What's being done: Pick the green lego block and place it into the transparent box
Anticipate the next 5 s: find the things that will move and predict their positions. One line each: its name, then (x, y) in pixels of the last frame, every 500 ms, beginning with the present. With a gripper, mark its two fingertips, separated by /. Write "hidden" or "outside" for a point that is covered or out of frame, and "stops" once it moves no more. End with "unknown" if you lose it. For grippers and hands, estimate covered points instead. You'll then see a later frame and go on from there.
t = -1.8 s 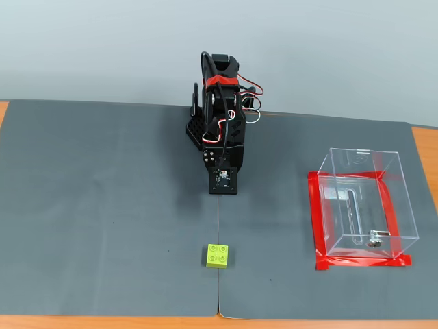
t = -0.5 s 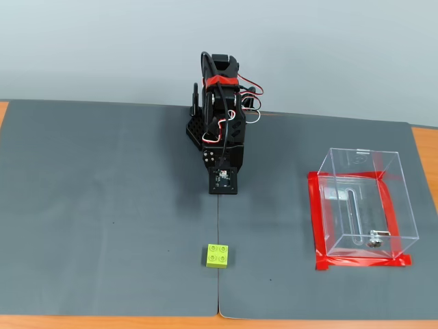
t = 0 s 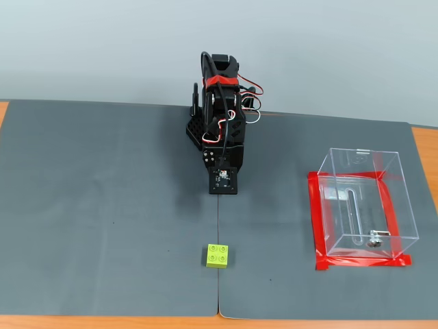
gripper: (217, 194)/(217, 194) (217, 194)/(217, 194) (217, 194)/(217, 194) (217, 194)/(217, 194) (217, 194)/(217, 194) (217, 194)/(217, 194) (217, 192)/(217, 192) (220, 197)/(220, 197) (222, 209)/(222, 209) (222, 227)/(227, 244) (228, 239)/(237, 263)

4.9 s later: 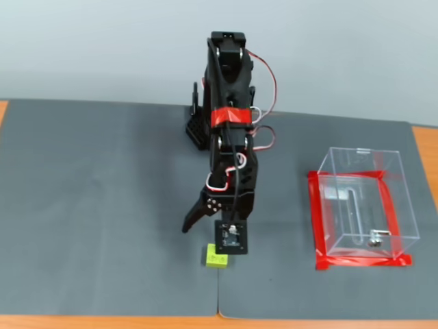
green lego block: (217, 256) (217, 256) (217, 256) (217, 256) (220, 257) (225, 258) (251, 236) (313, 202) (366, 180) (368, 184) (370, 188)
gripper: (224, 238)/(232, 261) (229, 251)/(239, 276) (228, 255)/(236, 282) (225, 254)/(233, 281) (224, 254)/(228, 265) (228, 257)/(232, 267) (240, 240)/(245, 245) (319, 214)/(329, 214) (374, 179)/(387, 176) (369, 189)/(382, 188) (373, 180)/(393, 178)

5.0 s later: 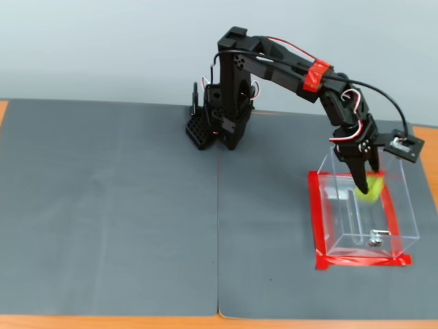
green lego block: (370, 188) (367, 194) (364, 200) (362, 205) stops
gripper: (373, 180)/(393, 178) (372, 178)/(383, 177) (369, 176)/(369, 176) (305, 177)/(305, 177) (240, 174)/(240, 174) (227, 195)/(227, 195) (225, 208)/(225, 208) (222, 206)/(222, 206) (220, 195)/(220, 195) stops

